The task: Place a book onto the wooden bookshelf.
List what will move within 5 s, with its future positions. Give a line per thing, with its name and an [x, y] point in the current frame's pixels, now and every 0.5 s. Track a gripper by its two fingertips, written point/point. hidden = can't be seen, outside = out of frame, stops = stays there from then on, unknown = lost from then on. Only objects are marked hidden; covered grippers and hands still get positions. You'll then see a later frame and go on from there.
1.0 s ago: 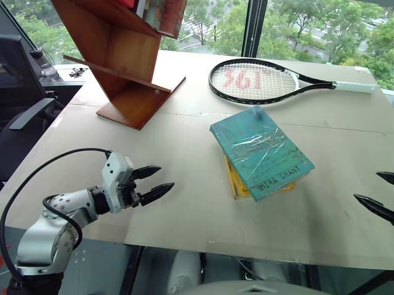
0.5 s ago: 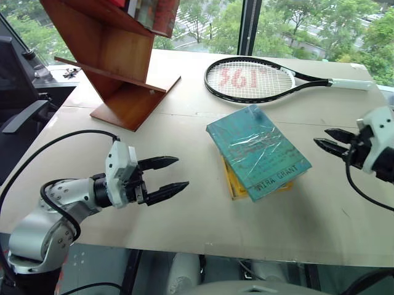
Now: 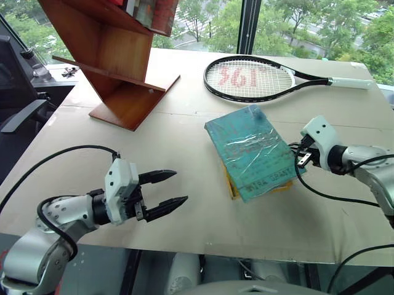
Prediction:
teal book: [252, 151] [239, 155] [239, 155] [239, 155] [220, 150] [188, 15] [153, 38] [126, 56] [114, 63] [109, 63] [109, 63]
left gripper: [177, 173]/[188, 197] [171, 163]/[183, 184] [197, 155]/[199, 170] [223, 147]/[218, 157] [209, 147]/[205, 155] [155, 22]/[159, 30] [137, 63]/[139, 70] [126, 109]/[128, 113] [154, 112]/[155, 116] [159, 58]/[158, 66] [167, 123]/[179, 138]
right gripper: [280, 146]/[279, 149] [273, 152]/[270, 155] [304, 155]/[293, 178] [324, 158]/[305, 192] [320, 150]/[302, 184] [299, 130]/[283, 163] [293, 130]/[279, 162] [289, 131]/[276, 163] [292, 124]/[278, 157] [305, 107]/[284, 143] [336, 149]/[315, 177]

